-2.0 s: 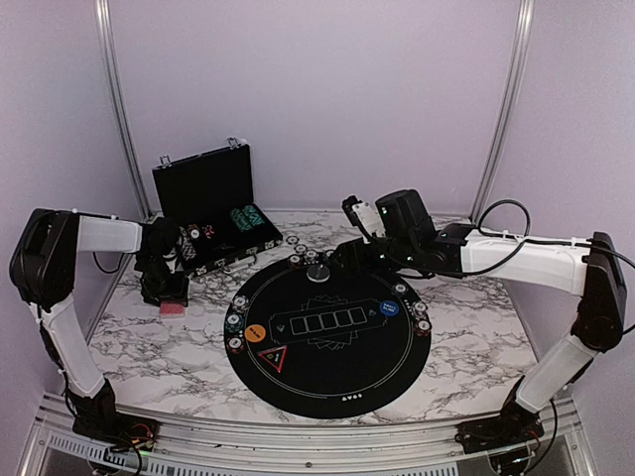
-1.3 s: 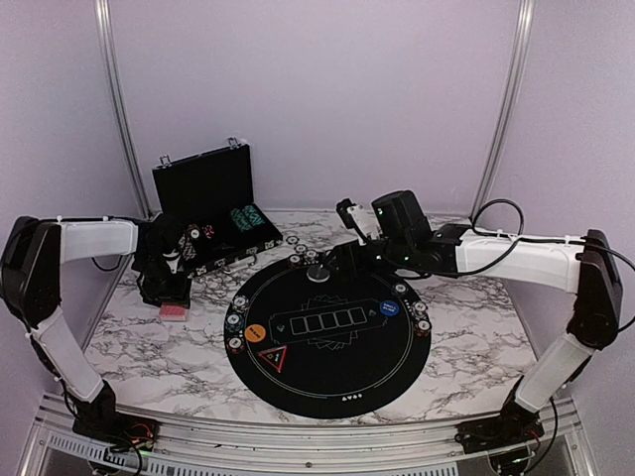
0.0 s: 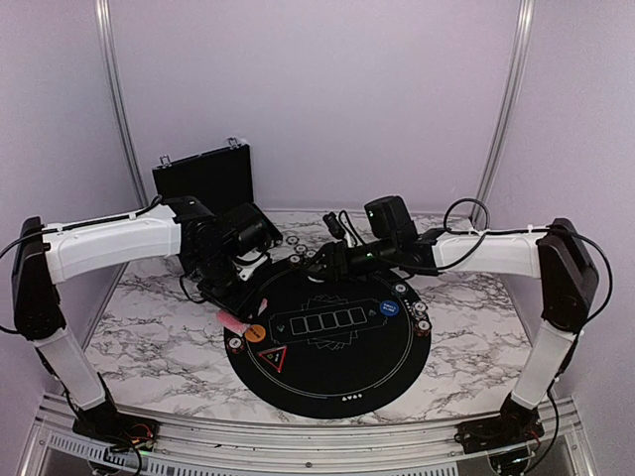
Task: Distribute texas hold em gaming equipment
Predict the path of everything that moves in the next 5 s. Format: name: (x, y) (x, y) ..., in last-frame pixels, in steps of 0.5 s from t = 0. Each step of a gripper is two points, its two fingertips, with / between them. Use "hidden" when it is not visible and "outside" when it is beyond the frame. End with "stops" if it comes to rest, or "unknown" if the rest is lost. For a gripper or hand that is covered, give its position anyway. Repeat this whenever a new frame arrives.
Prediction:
red-backed card deck: (243, 312) (259, 316) (264, 315) stops
red-backed playing card: (243, 310) (259, 314) (264, 313) stops
left gripper: (234, 298)/(258, 315) (251, 300)/(274, 317) (257, 298)/(280, 316) (257, 298)/(280, 316) (258, 298)/(281, 316) (258, 298)/(281, 316) (258, 298)/(281, 316) (260, 297)/(283, 315) (262, 295)/(285, 313) stops
right gripper: (303, 268)/(308, 277) (291, 276)/(297, 289) (283, 283)/(291, 297) (280, 287)/(289, 302) (279, 291)/(288, 306) (279, 293)/(287, 308) (278, 294)/(286, 310) stops

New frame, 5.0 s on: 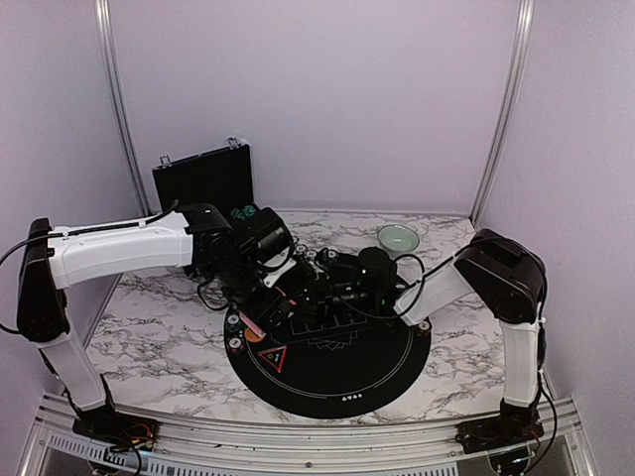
right gripper: (280, 297)/(289, 313) (280, 299)/(289, 314) (281, 300)/(290, 314) (283, 299)/(291, 312) (283, 298)/(292, 311) (283, 295)/(293, 308) (283, 292)/(293, 305) (285, 290)/(296, 302) (287, 287)/(298, 299) (293, 286)/(301, 297) (295, 286)/(301, 296)

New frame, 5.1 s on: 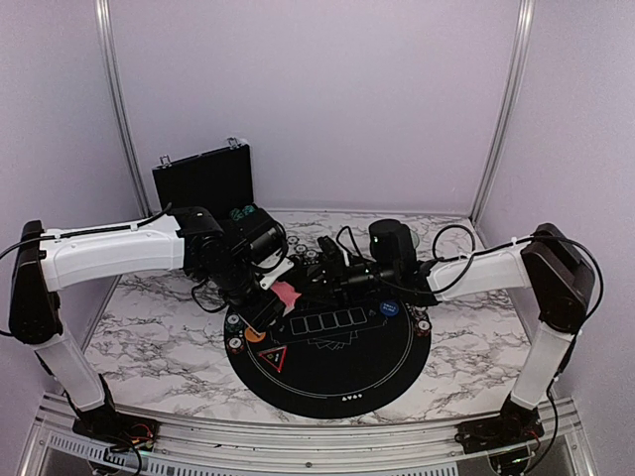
red-backed playing card: (275, 300) (274, 300) (274, 300) (274, 300) (275, 300) (280, 296) (294, 291) (323, 297) (353, 304) (375, 317) (390, 329)
right gripper: (295, 287)/(301, 296) (294, 287)/(299, 296) (293, 288)/(297, 296) (293, 290)/(295, 295) (294, 290)/(295, 293) (299, 288)/(300, 291) (312, 284)/(313, 287) (343, 291)/(344, 294) (373, 298)/(374, 301) (394, 312)/(395, 315) (407, 324)/(408, 327)

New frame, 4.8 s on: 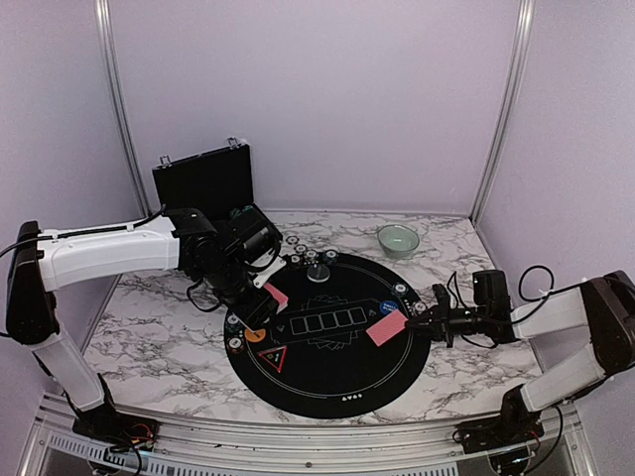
red-backed playing card: (387, 328) (392, 334) (396, 336) (397, 341) stops
right gripper: (405, 323)/(406, 326) (410, 328)/(411, 331) (413, 325)/(416, 332) (414, 326)/(419, 337) (402, 321)/(408, 333) (381, 314)/(388, 325) (335, 299)/(341, 311) (304, 292)/(310, 304) (288, 292)/(295, 304) (278, 292)/(287, 304) (274, 293)/(284, 304)

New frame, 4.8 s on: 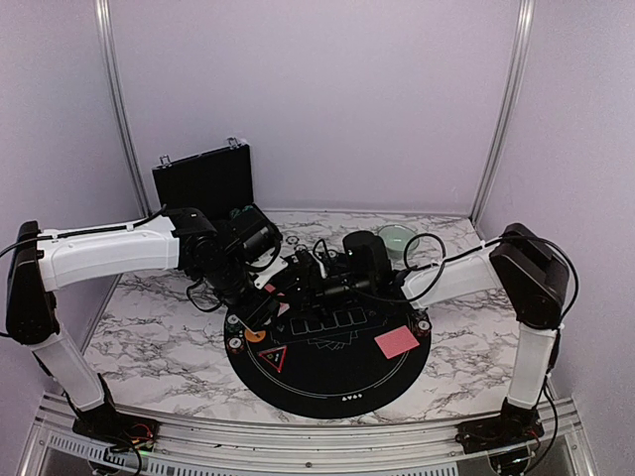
red-backed playing card: (266, 304) (266, 304) (267, 303) (270, 301) (270, 299) (271, 298) (271, 298) (271, 298) (274, 297) (284, 288) (291, 277)
right gripper: (274, 292)/(285, 304) (273, 295)/(284, 304) (275, 294)/(285, 304) (277, 293)/(288, 303) (278, 287)/(290, 300) (280, 285)/(291, 297) (282, 289)/(289, 297) (285, 291)/(287, 295) (287, 289)/(289, 292) (300, 280)/(301, 283) (308, 272)/(309, 275)

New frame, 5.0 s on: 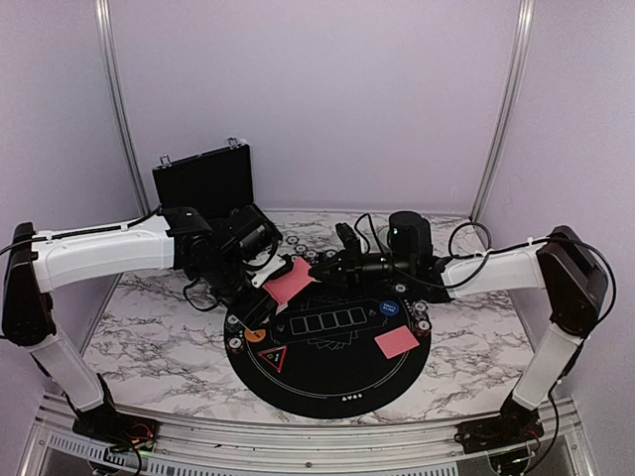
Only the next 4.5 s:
red-backed card deck: (262, 308) (256, 309) (246, 302) (243, 299) (242, 299) (242, 299) (242, 299) (242, 299) (244, 301) (246, 303)
red-backed playing card: (292, 277) (297, 275) (290, 272) (278, 284) (271, 293) (269, 297) stops
left gripper: (255, 291)/(277, 310) (249, 292)/(271, 311) (239, 285)/(261, 304) (236, 282)/(258, 301) (235, 282)/(256, 300) (235, 282)/(256, 300) (235, 282)/(256, 300) (235, 282)/(256, 300) (237, 283)/(258, 302) (239, 285)/(261, 304)
right gripper: (309, 272)/(310, 275) (313, 267)/(314, 270) (305, 264)/(306, 267) (292, 275)/(293, 278) (284, 284)/(285, 287) (280, 286)/(283, 290) (276, 282)/(284, 289) (273, 278)/(285, 289) (279, 269)/(288, 280) (288, 258)/(296, 268)

